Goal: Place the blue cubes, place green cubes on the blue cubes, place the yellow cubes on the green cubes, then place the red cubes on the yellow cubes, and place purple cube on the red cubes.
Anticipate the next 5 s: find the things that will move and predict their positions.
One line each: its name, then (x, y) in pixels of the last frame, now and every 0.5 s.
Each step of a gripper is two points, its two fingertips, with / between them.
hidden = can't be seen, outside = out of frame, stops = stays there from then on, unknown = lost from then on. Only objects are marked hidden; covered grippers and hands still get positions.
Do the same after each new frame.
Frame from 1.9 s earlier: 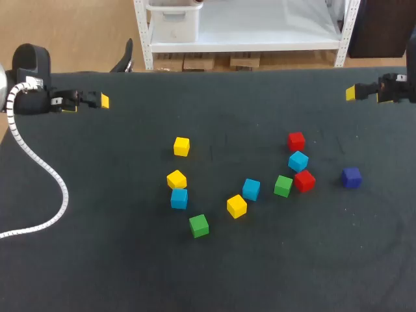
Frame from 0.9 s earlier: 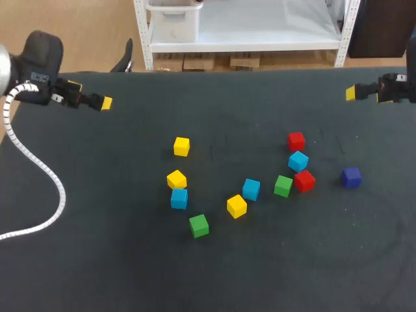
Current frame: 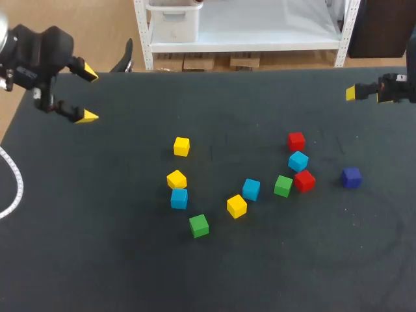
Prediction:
robot's left gripper: (94, 79)/(94, 115) (108, 80)/(92, 117) (105, 85)/(87, 116) (107, 87)/(89, 117) (105, 89)/(89, 121) stops
robot's right gripper: (349, 97)/(378, 99) (349, 97)/(378, 99) (349, 97)/(378, 99) (349, 97)/(378, 99) (349, 97)/(378, 99) (349, 97)/(378, 99) (343, 96)/(369, 84) (349, 107)/(359, 85) (347, 104)/(339, 76) (313, 116)/(285, 93) (300, 137)/(260, 122)

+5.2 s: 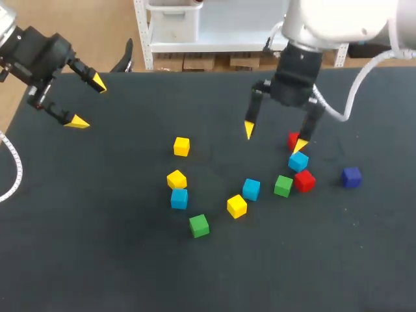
light blue cube: (251, 190) (251, 190) (251, 190) (251, 190) (251, 190) (251, 190) (250, 190) (243, 170) (236, 150) (234, 149) (232, 148)
robot's right gripper: (291, 150)/(250, 136) (283, 176)/(243, 166) (269, 178)/(230, 165) (268, 183)/(230, 170) (265, 190)/(228, 177) (265, 190)/(229, 179) (258, 190)/(240, 183) (257, 186)/(246, 180) (242, 151)/(236, 143) (232, 141)/(233, 133) (228, 150)/(229, 140)

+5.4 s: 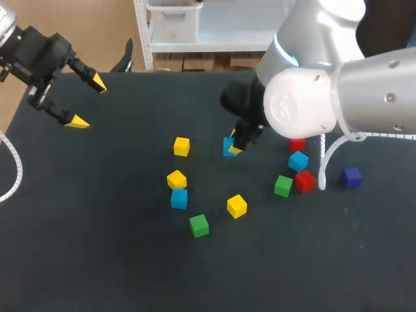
light blue cube: (230, 147) (232, 151) stops
robot's right gripper: (233, 151)/(234, 141) (236, 154)/(237, 145) (234, 158)/(234, 148) stops

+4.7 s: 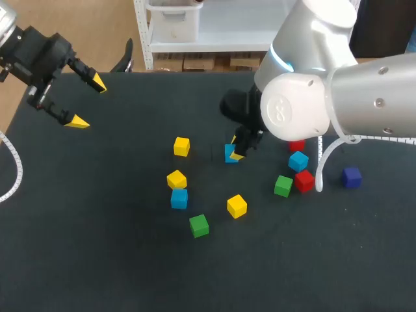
light blue cube: (298, 161) (298, 161) (298, 161) (298, 161) (298, 161) (298, 161) (298, 161) (296, 160) (289, 158) (276, 154) (264, 151)
robot's right gripper: (235, 157)/(235, 148) (233, 162)/(234, 139) (269, 154)/(257, 128) (308, 150)/(281, 127) (323, 163)/(292, 141) (320, 169)/(290, 146) (312, 166)/(291, 150) (303, 161)/(293, 153) (299, 153)/(292, 144) (280, 151)/(278, 141) (268, 153)/(267, 144)

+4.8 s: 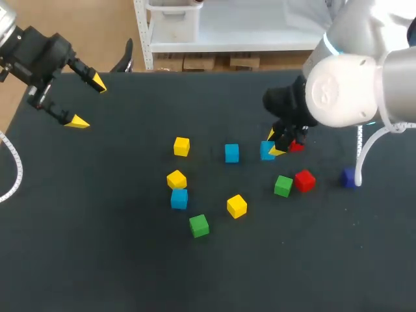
light blue cube: (268, 151) (258, 151) (253, 152) stops
robot's right gripper: (273, 153)/(272, 143) (262, 154)/(261, 144) (258, 153)/(257, 144) (257, 154)/(255, 145) (256, 154)/(255, 144) (256, 154)/(255, 145) (255, 155)/(254, 146) (255, 156)/(254, 146) (255, 156)/(254, 145) (262, 159)/(259, 134) (308, 150)/(303, 124)

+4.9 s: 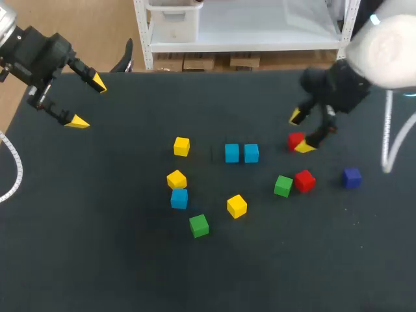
yellow cube: (177, 180) (177, 180) (177, 180) (177, 180) (177, 180) (177, 180) (177, 180) (177, 180) (172, 178) (168, 177) (166, 177)
robot's left gripper: (103, 90)/(87, 123) (103, 90)/(87, 123) (103, 90)/(87, 123) (108, 95)/(89, 129) (142, 131)/(114, 164) (182, 166)/(147, 196) (204, 185)/(174, 214) (202, 185)/(177, 213) (187, 184)/(167, 213) (176, 184)/(159, 213) (175, 180)/(166, 210)
robot's right gripper: (298, 150)/(293, 124) (343, 156)/(337, 129) (359, 154)/(351, 127) (363, 153)/(353, 127) stops

